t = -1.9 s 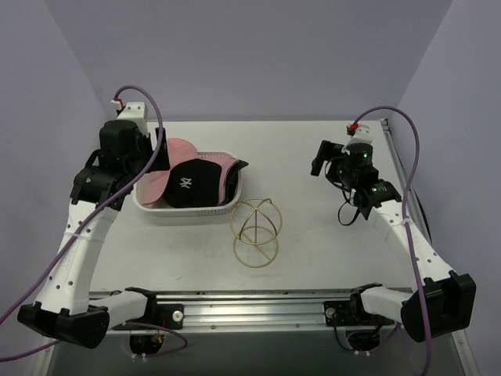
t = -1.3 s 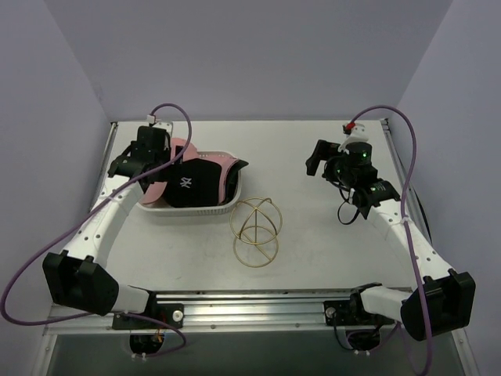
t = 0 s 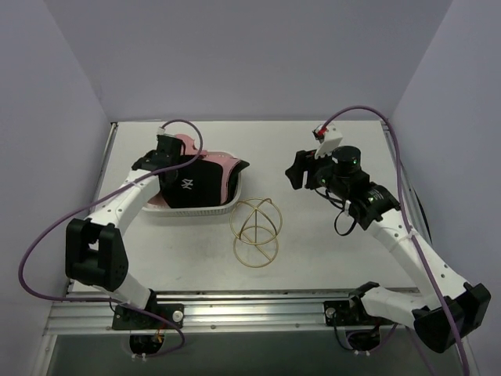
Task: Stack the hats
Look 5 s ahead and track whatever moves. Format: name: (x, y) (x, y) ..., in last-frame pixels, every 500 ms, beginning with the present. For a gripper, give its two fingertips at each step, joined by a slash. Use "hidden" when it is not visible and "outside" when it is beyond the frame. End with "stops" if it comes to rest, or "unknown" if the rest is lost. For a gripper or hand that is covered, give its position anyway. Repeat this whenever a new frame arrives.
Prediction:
plain-brimmed pink baseball cap: (171, 168) (158, 143) (141, 132) (146, 127) (159, 124) (162, 124) (165, 123) (172, 121) (179, 118) (192, 101) (242, 102)
black baseball cap with white logo: (192, 183) (187, 176) (174, 183) (168, 189) stops
gold wire hat stand: (256, 231) (256, 231) (256, 231) (256, 231) (258, 228) (261, 223) (272, 204) (291, 183) (301, 171) stops
robot's left gripper: (150, 183)/(150, 183) (136, 153)/(136, 153) (117, 143)/(118, 143) (120, 140)/(121, 140) (135, 143)/(135, 143) (131, 144)/(131, 145) (132, 144)/(132, 145) (137, 144)/(137, 144) (141, 143)/(142, 143) (149, 126)/(149, 126) (203, 117)/(203, 117)
robot's right gripper: (287, 171)/(303, 167) (281, 182)/(292, 174) (270, 213)/(280, 201) (261, 225)/(269, 215) (262, 220)/(264, 218) (267, 211)/(267, 211) (282, 184)/(282, 184) (309, 155)/(309, 155) (303, 152)/(310, 152) (300, 146)/(323, 144) (288, 149)/(309, 140)

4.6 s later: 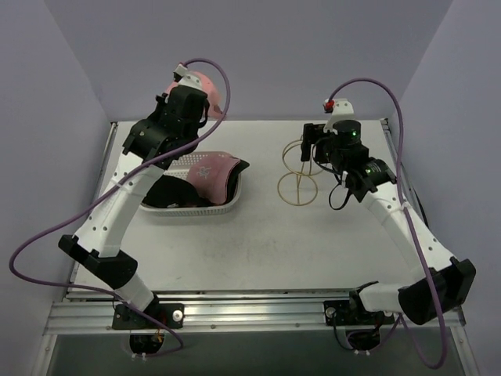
plain-brimmed pink baseball cap: (193, 99) (249, 105) (276, 114) (284, 116) (289, 115) (291, 109) (291, 119) (292, 122) (294, 121) (293, 124) (291, 139)
robot's left gripper: (153, 124)/(153, 124) (211, 119)/(211, 119) (235, 130)/(235, 130) (239, 134)/(239, 135) (254, 126)/(254, 126) (255, 130)/(255, 130) (255, 139)/(255, 140) (257, 144)/(257, 145) (260, 142)/(260, 142) (260, 145)/(260, 145) (263, 160)/(263, 161)
robot's right gripper: (303, 145)/(327, 143) (286, 150)/(306, 140) (290, 142)/(301, 137) (306, 138)/(306, 138) (324, 131)/(324, 131) (328, 125)/(328, 125) (331, 135)/(331, 135) (335, 135)/(335, 135) (338, 128)/(338, 128) (337, 129)/(337, 129) (334, 140)/(353, 141)

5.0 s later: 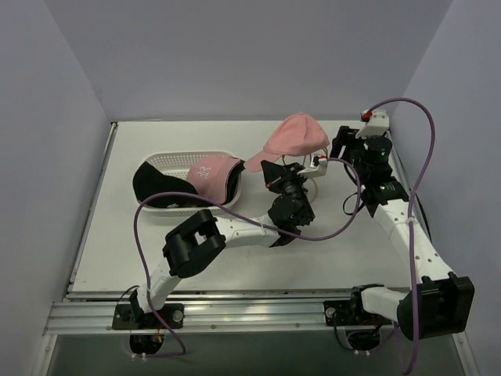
plain-brimmed pink baseball cap: (291, 140) (293, 146) (300, 146) (302, 151) (303, 157) (304, 163) (307, 170) (309, 175) stops
gold wire hat stand: (303, 169) (303, 169) (304, 171) (304, 172) (306, 174) (311, 178) (314, 181) stops
robot's left gripper: (264, 161)/(264, 161) (266, 170)/(266, 170) (278, 166)/(278, 166) (281, 173)/(281, 173) (286, 186)/(286, 186) (283, 189)/(284, 189) (283, 194)/(288, 199) (284, 196)/(291, 204) (292, 198)/(302, 209) (266, 187)/(283, 200) (255, 166)/(282, 178)
robot's right gripper: (335, 139)/(353, 141) (338, 143)/(359, 146) (351, 144)/(372, 150) (352, 148)/(373, 155) (352, 151)/(373, 158) (352, 151)/(373, 159) (351, 152)/(372, 159) (352, 152)/(374, 160) (353, 151)/(374, 159) (355, 149)/(377, 157) (352, 144)/(373, 152)

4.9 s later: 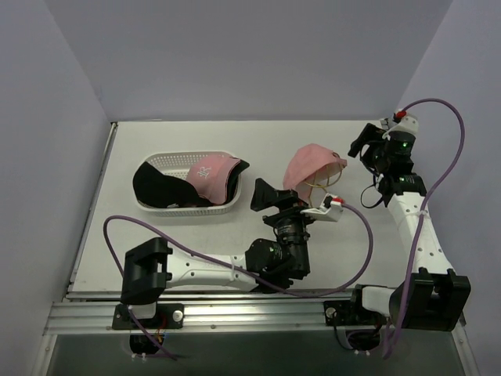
robot's left gripper: (259, 178)/(280, 192) (218, 127)/(262, 133) (174, 109)/(224, 112) (180, 53)/(228, 65) (251, 158)/(276, 174) (267, 187)/(290, 203) (266, 201)/(289, 217) (272, 207)/(289, 220) (286, 209)/(288, 211) (285, 205)/(285, 205) (281, 194)/(281, 194)
robot's right gripper: (354, 143)/(375, 152) (349, 144)/(370, 152) (345, 141)/(367, 149) (347, 134)/(370, 141) (355, 136)/(366, 139) (337, 150)/(347, 153) (334, 158)/(345, 161) (333, 160)/(344, 164) (333, 161)/(344, 164) (334, 161)/(346, 165) (335, 163)/(348, 166)

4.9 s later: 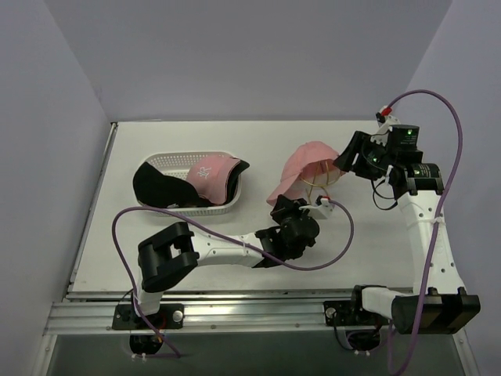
robot's left gripper: (281, 195)/(281, 195) (287, 185)/(287, 185) (291, 188)/(291, 188) (298, 189)/(298, 189) (297, 192)/(297, 192) (293, 192)/(293, 192) (271, 193)/(271, 193) (264, 205)/(265, 206) (262, 205)/(263, 206) stops
robot's right gripper: (335, 162)/(348, 166) (339, 162)/(352, 166) (341, 162)/(354, 166) (341, 164)/(354, 167) (338, 164)/(348, 167) (332, 171)/(341, 174) (330, 165)/(338, 170) (327, 163)/(335, 170) (325, 164)/(330, 169) (328, 165)/(328, 165) (330, 169)/(330, 169)

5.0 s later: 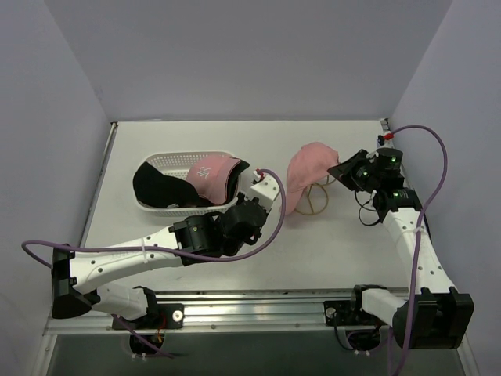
robot's left gripper: (259, 207)/(261, 208) (258, 208)/(259, 209) (256, 210)/(257, 211) (254, 212)/(255, 213) (250, 212)/(253, 213) (247, 212)/(250, 214) (241, 210)/(249, 214) (235, 207)/(245, 212) (228, 206)/(239, 211) (223, 206)/(235, 211) (221, 208)/(233, 212)
robot's right gripper: (330, 170)/(330, 170) (331, 183)/(331, 183) (332, 193)/(332, 193) (331, 197)/(331, 197) (331, 189)/(338, 193) (337, 190)/(345, 195) (361, 176)/(367, 180) (355, 166)/(359, 169) (347, 166)/(351, 170) (345, 179)/(346, 179) (342, 185)/(342, 185)

